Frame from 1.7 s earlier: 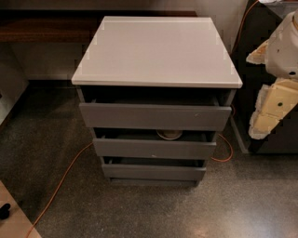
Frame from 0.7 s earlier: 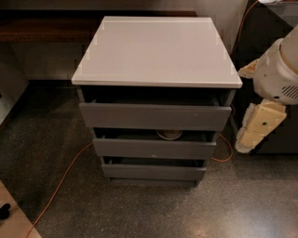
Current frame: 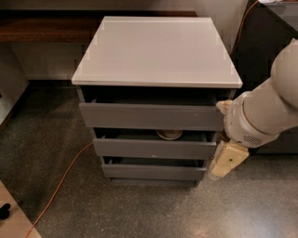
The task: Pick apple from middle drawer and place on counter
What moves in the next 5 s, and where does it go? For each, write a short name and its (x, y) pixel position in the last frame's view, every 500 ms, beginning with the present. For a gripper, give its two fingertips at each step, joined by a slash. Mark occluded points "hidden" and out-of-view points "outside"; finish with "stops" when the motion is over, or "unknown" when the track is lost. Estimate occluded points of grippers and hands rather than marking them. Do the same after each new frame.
robot gripper: (213, 177)/(217, 105) (199, 184)/(207, 117) (190, 189)/(197, 127) (184, 193)/(190, 135) (181, 196)/(187, 143) (180, 196)/(186, 147) (178, 192)/(183, 147) (177, 183)/(183, 141) (176, 171)/(182, 134) (174, 167)/(181, 132) (173, 159)/(178, 135)

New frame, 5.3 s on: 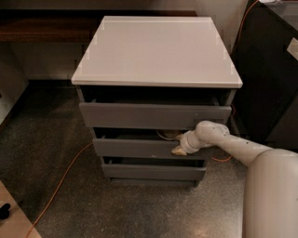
gray drawer: (155, 130) (154, 134) (154, 139) (154, 147) (154, 154) (154, 161) (153, 166) stops
red apple: hidden hidden hidden hidden hidden (141, 139) (141, 144) stops
white bowl: (169, 130) (170, 134) (170, 139) (170, 147) (171, 154) (171, 161) (171, 167) (171, 169) stops
robot gripper: (173, 152)/(176, 138) (174, 154)/(176, 143) (175, 160)/(176, 149) (175, 170)/(176, 159) (176, 180)/(176, 168) (177, 188)/(177, 177) (179, 195)/(179, 185) (179, 197)/(179, 187) (179, 197)/(179, 188) (173, 194)/(176, 169) (167, 192)/(173, 149)

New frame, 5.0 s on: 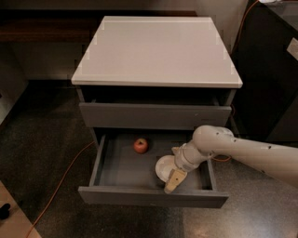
robot gripper: (167, 192)/(173, 149) (160, 184)/(171, 147) (153, 177)/(168, 145) (147, 171)/(166, 143) (146, 168)/(166, 141) (143, 166)/(164, 139) (138, 163)/(160, 137) (136, 160)/(159, 135) (134, 157)/(158, 134) (133, 154)/(155, 135) (134, 152)/(150, 137)

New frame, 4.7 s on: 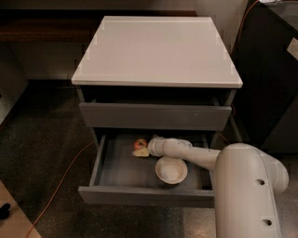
red apple: (141, 146) (141, 145) (142, 145) (141, 147) (140, 149) (139, 146) (139, 140) (140, 131) (142, 117) (144, 102) (144, 87)
robot gripper: (133, 153)/(154, 136) (135, 151)/(149, 138) (135, 151)/(147, 139) (135, 153)/(146, 140) (133, 156)/(143, 141) (132, 154)/(142, 137) (131, 148)/(142, 132) (132, 139)/(143, 122) (134, 125)/(145, 108) (136, 111)/(147, 92) (137, 97)/(147, 77)

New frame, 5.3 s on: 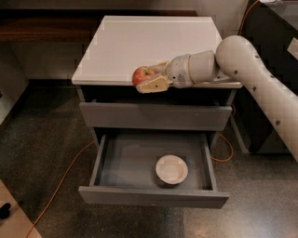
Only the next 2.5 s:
red apple: (144, 78) (143, 72) (142, 66) (141, 62) stops
robot gripper: (137, 88)/(147, 69) (136, 82)/(146, 63) (135, 75)/(145, 58) (135, 71)/(144, 54) stops

